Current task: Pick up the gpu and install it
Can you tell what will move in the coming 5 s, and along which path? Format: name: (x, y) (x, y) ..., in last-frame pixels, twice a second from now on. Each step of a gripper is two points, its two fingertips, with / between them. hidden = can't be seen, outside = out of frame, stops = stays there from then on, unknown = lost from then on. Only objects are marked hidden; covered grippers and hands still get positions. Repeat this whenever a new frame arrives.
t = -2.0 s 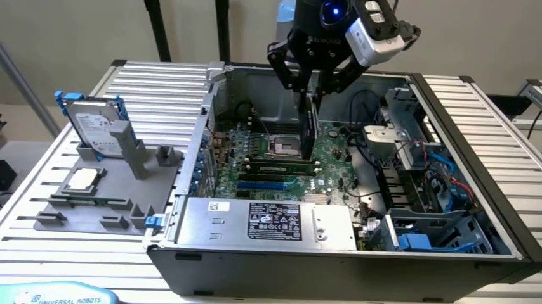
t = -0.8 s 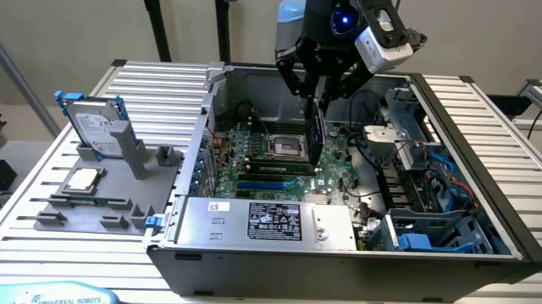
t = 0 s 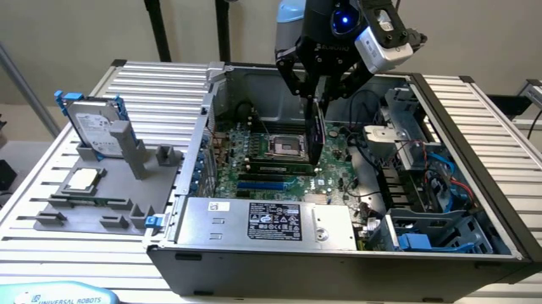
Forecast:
gripper: (319, 117)/(308, 117) (319, 118)/(308, 118) (319, 119)/(308, 119) (318, 120)/(308, 121) (318, 122)/(308, 124) (317, 124)/(308, 127) (317, 126)/(308, 129) (316, 128)/(308, 132) (315, 130)/(308, 134) stops

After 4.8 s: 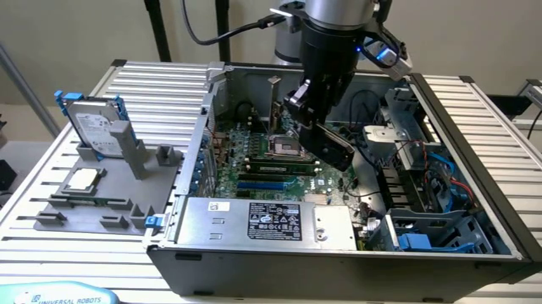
black graphics card: (313, 134) (312, 135) (311, 135) (311, 136) (310, 137) (309, 137) (308, 138) (307, 139) (300, 142) (295, 146) (291, 149)
gripper: (315, 132)/(309, 137) (315, 133)/(309, 139) (314, 134)/(310, 140) (314, 135)/(311, 141) (314, 136)/(311, 142) (314, 136)/(312, 143) (313, 137)/(312, 144) (310, 138)/(309, 146) (301, 142)/(300, 149) (295, 145)/(294, 152) (293, 148)/(292, 155)

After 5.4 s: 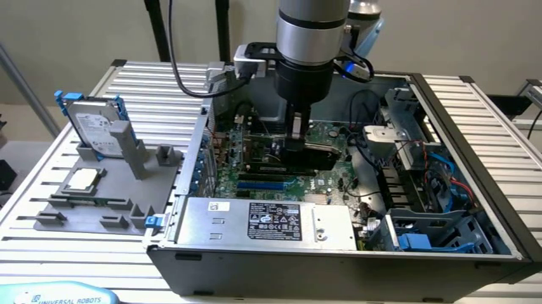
black graphics card: (290, 151) (288, 153) (280, 156) (269, 159) (266, 161) (263, 164) (261, 165) stops
gripper: (291, 150)/(291, 157) (289, 150)/(290, 158) (279, 151)/(279, 159) (271, 154)/(271, 162) (268, 160)/(268, 168) (266, 161)/(265, 169) (264, 162)/(264, 169) stops

